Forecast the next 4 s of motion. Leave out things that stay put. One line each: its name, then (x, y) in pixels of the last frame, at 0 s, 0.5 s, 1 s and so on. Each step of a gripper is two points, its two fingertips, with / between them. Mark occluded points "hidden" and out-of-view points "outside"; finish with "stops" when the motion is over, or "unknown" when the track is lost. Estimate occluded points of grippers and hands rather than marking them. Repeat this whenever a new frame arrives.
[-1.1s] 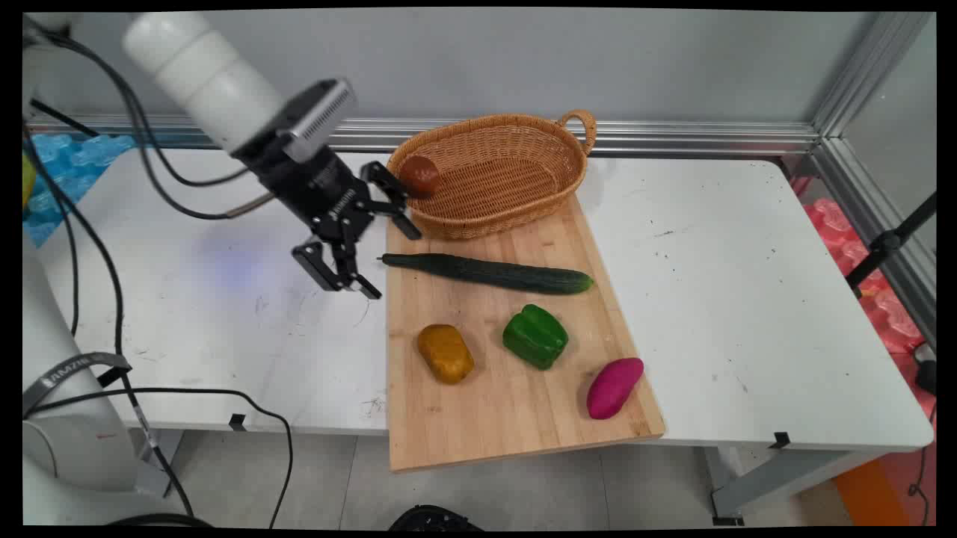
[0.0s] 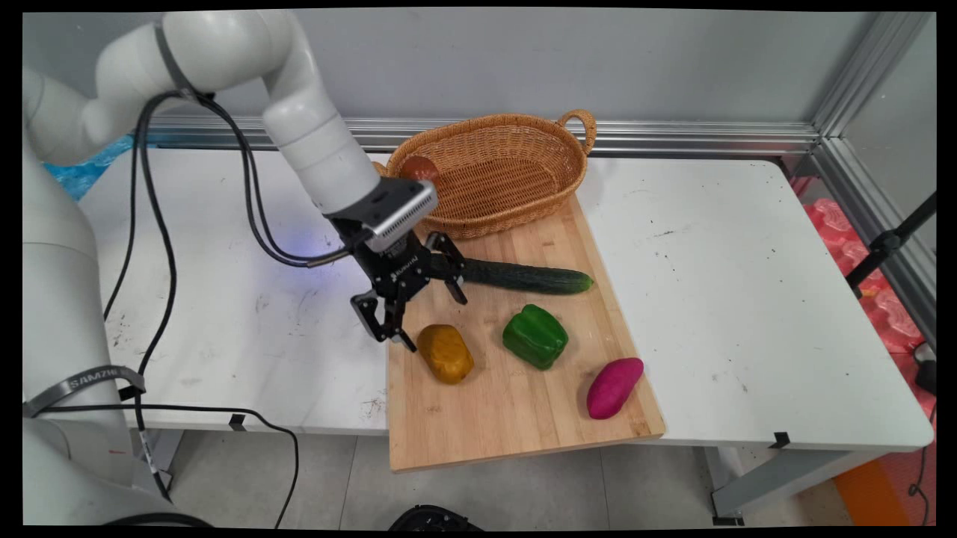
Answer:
yellow-brown potato: (444, 353) (439, 350) (434, 347) (429, 341) (422, 296) (424, 247) (437, 190) (453, 141) (472, 124)
black robot gripper: (414, 350)/(464, 302) (413, 352)/(458, 312) (412, 354)/(452, 322) (411, 353)/(446, 328) (407, 311)/(435, 276) (415, 260)/(429, 226) (432, 204)/(435, 172) (454, 153)/(448, 128) (477, 134)/(467, 113)

